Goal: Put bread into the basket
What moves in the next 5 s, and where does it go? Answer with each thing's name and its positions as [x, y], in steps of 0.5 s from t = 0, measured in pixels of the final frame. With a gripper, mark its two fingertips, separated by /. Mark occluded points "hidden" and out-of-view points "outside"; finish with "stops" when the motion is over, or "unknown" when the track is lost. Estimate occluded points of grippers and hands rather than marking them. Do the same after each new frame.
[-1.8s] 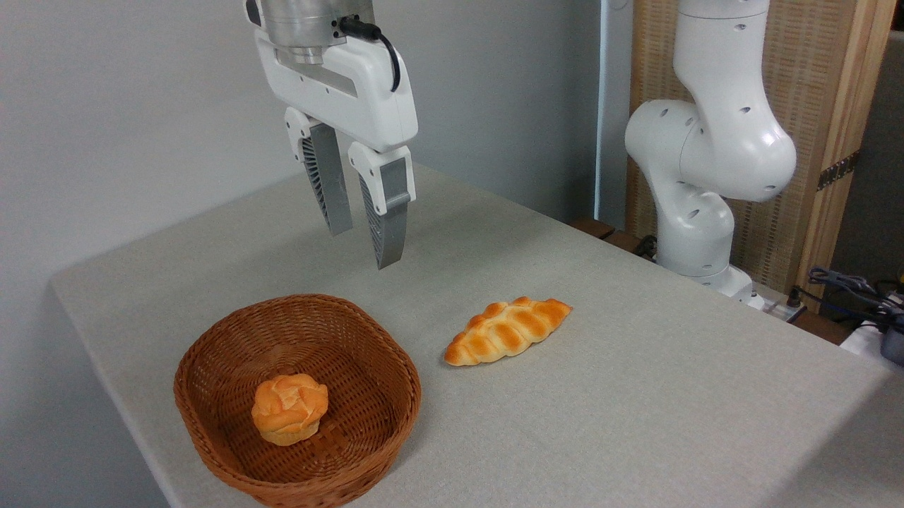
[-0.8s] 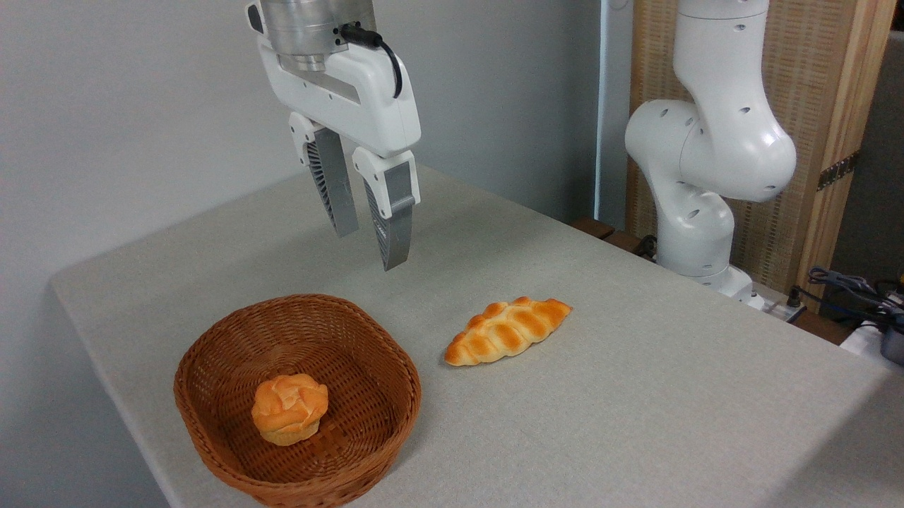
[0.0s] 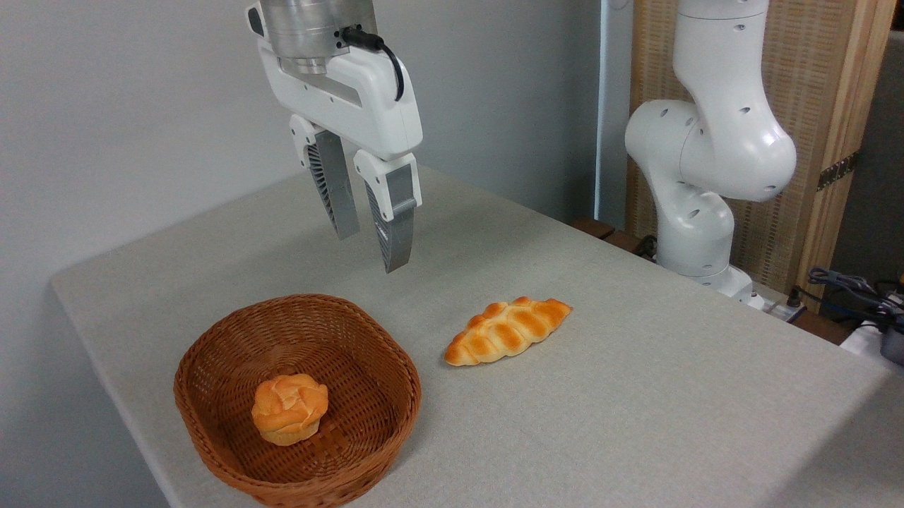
robot gripper: [349, 236]/[395, 268] [350, 237]/[397, 269] [355, 239]/[403, 271] [378, 239]/[427, 271] [412, 245]/[460, 277] [448, 255]/[491, 289] [483, 265]/[523, 301] [495, 276]/[535, 311] [503, 287]/[545, 322] [491, 295]/[535, 329] [487, 296]/[531, 331]

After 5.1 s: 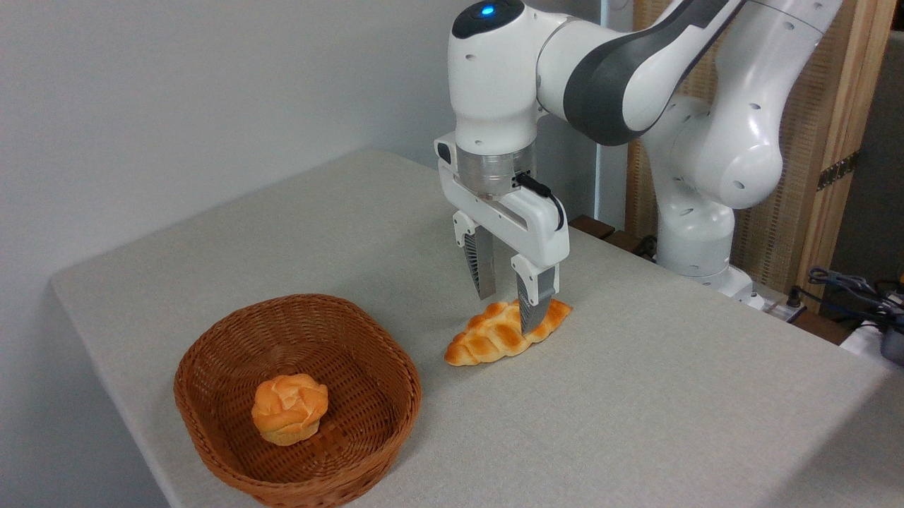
long braided bread: [507, 330] [507, 330] [507, 330] [506, 330] [507, 330] [507, 332] [502, 328] [478, 313] [425, 296] [333, 317] [294, 330]
robot gripper: [487, 296]/[531, 332] [486, 302]/[527, 335] [492, 308]/[530, 338] [493, 309]/[530, 339] [494, 310]/[530, 339] [499, 312]/[524, 334] [494, 308]/[520, 331] [472, 290]/[498, 312] [420, 271]/[446, 292] [327, 290]/[354, 312] [285, 302]/[314, 325]

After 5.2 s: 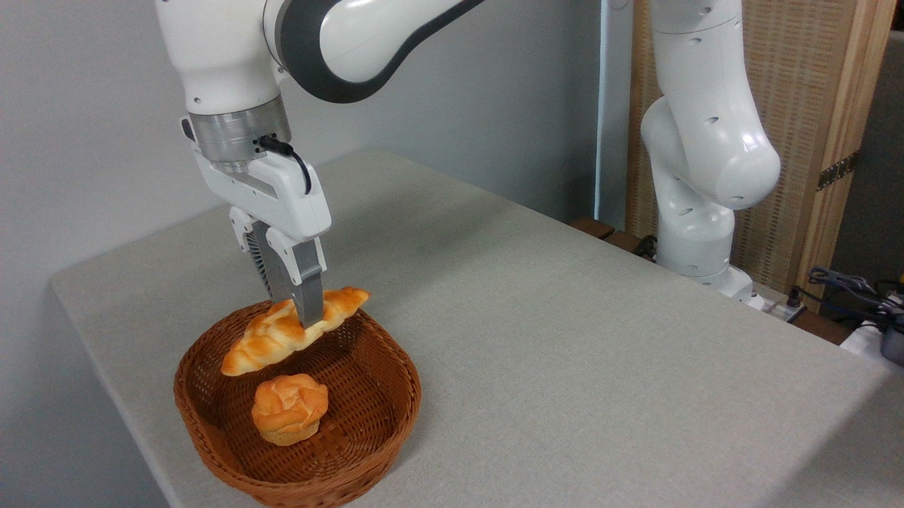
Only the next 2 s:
robot gripper: [282, 302]/[311, 325] [278, 298]/[317, 327] [279, 288]/[324, 315] [298, 263]/[352, 291] [331, 254]/[386, 282]

